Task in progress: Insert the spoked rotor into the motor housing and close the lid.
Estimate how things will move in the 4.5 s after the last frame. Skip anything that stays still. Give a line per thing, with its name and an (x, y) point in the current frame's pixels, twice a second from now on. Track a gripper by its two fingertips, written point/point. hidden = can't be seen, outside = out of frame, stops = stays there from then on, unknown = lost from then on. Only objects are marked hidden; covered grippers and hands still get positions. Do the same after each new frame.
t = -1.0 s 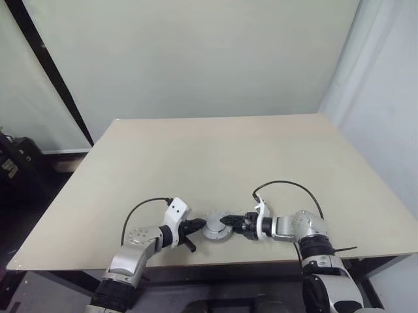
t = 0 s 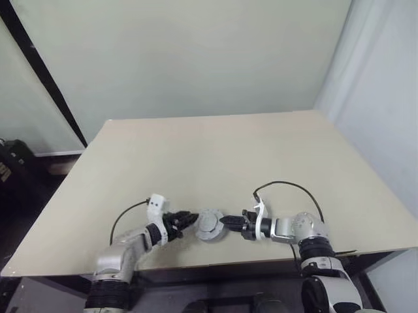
round gray motor housing: (210, 225) (197, 210) (197, 209) (199, 209) (194, 204) (149, 190) (130, 201) (131, 204) (127, 208) (127, 208)
left gripper: (199, 215)/(193, 218) (185, 203)/(184, 211) (195, 202)/(192, 213) (198, 201)/(194, 212) (191, 196)/(188, 207) (149, 183)/(150, 194) (132, 193)/(134, 204) (132, 195)/(136, 205) (144, 196)/(154, 206) (185, 188)/(205, 200)
right gripper: (219, 220)/(221, 226) (210, 205)/(213, 213) (209, 204)/(213, 212) (208, 203)/(213, 211) (211, 195)/(213, 208) (230, 189)/(214, 205) (227, 195)/(212, 218) (227, 195)/(213, 218) (239, 193)/(224, 214) (273, 186)/(255, 200)

